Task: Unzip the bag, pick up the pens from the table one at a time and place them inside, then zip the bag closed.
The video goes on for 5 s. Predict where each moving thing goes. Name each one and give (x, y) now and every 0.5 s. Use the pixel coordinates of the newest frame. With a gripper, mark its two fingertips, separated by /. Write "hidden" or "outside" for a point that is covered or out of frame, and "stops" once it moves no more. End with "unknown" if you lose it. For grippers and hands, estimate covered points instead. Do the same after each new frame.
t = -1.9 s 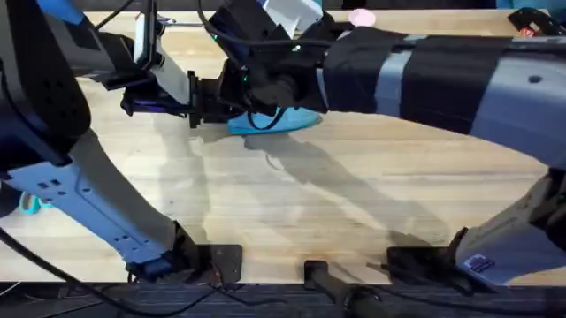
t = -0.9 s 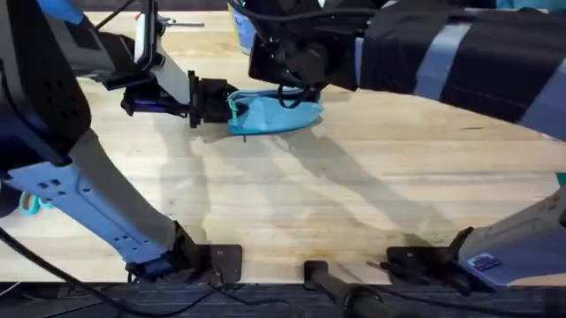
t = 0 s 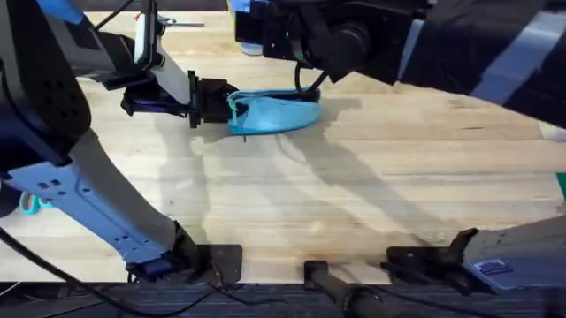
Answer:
robot's left gripper: (247, 103)/(247, 103) (245, 87)/(249, 121) (233, 92)/(239, 121) (216, 103)/(221, 133) (212, 117)/(213, 148) stops
robot's right gripper: (259, 31)/(309, 39) (263, 38)/(312, 44) (266, 43)/(315, 48) (256, 51)/(304, 56) (236, 90)/(285, 94) (225, 107)/(273, 111) (200, 118)/(247, 116) (192, 123)/(236, 119) (192, 113)/(234, 111) (208, 107)/(234, 107) (226, 107)/(231, 108)

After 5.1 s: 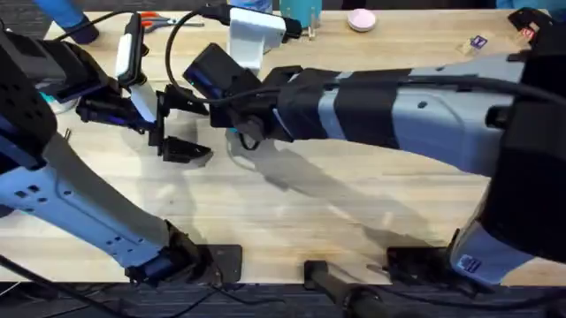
robot's left gripper: (209, 114)/(211, 146) (209, 113)/(211, 145) (211, 97)/(217, 129) (217, 85)/(225, 119) (236, 87)/(239, 112) (238, 99)/(238, 99) stops
robot's right gripper: (229, 108)/(230, 108) (229, 108)/(229, 108) (223, 93)/(223, 93) (221, 90)/(221, 90) (221, 90)/(221, 90) (222, 89)/(222, 89) (233, 88)/(233, 88) (239, 88)/(239, 88) (271, 79)/(271, 79) (300, 77)/(300, 77) (348, 64)/(348, 64)

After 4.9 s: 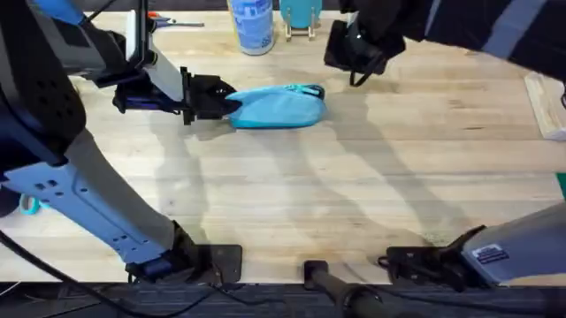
robot's left gripper: (241, 99)/(241, 99) (241, 100)/(241, 100) (240, 100)/(240, 100) (240, 100)/(240, 100) (240, 100)/(240, 100) (235, 81)/(241, 114) (230, 70)/(233, 102) (258, 75)/(252, 110) (267, 82)/(258, 117) (276, 82)/(267, 117) (273, 90)/(269, 108)
robot's right gripper: (344, 65)/(344, 65) (350, 64)/(350, 64) (317, 48)/(360, 64) (294, 62)/(336, 75) (297, 72)/(339, 81) (296, 73)/(338, 82) stops

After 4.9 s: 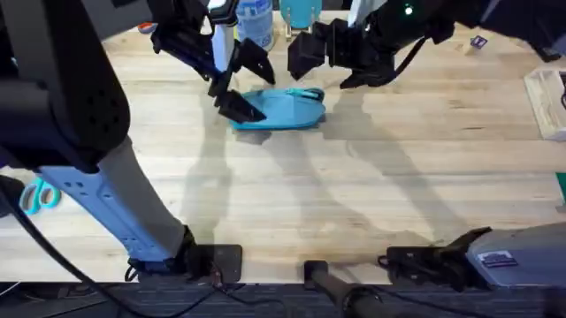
robot's left gripper: (275, 84)/(268, 115) (271, 99)/(271, 99) stops
robot's right gripper: (300, 75)/(341, 83) (304, 84)/(346, 89) (307, 72)/(344, 84) (291, 76)/(327, 93) (293, 90)/(326, 78) (298, 83)/(321, 51) (302, 97)/(315, 58) (303, 108)/(302, 64) (296, 118)/(293, 77) (295, 117)/(293, 84) (295, 110)/(294, 93)

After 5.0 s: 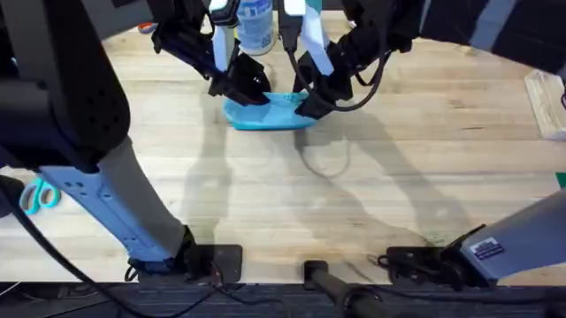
robot's right gripper: (295, 110)/(294, 93) (296, 105)/(296, 96) (296, 100)/(296, 100) (299, 79)/(299, 79) (306, 85)/(307, 66) (300, 113)/(307, 68) (293, 94)/(331, 84) (295, 87)/(338, 84) (307, 107)/(350, 97) (284, 96)/(325, 91) (267, 103)/(306, 100)

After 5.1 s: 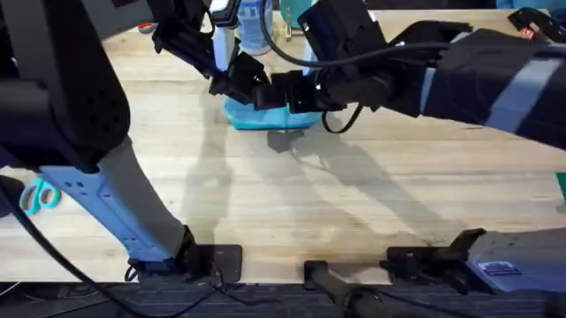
light blue zippered pencil bag: (274, 110) (274, 110) (274, 110) (274, 110) (274, 110) (274, 109) (275, 110) (281, 109) (285, 108) (288, 108) (291, 107)
robot's right gripper: (266, 103)/(306, 101) (268, 100)/(308, 100) (269, 107)/(313, 105) (263, 106)/(304, 107) (274, 98)/(307, 101) (286, 97)/(302, 99) (293, 100)/(293, 100) (298, 99)/(299, 99) (311, 92)/(311, 92) (327, 83)/(327, 83) (354, 92)/(355, 92)

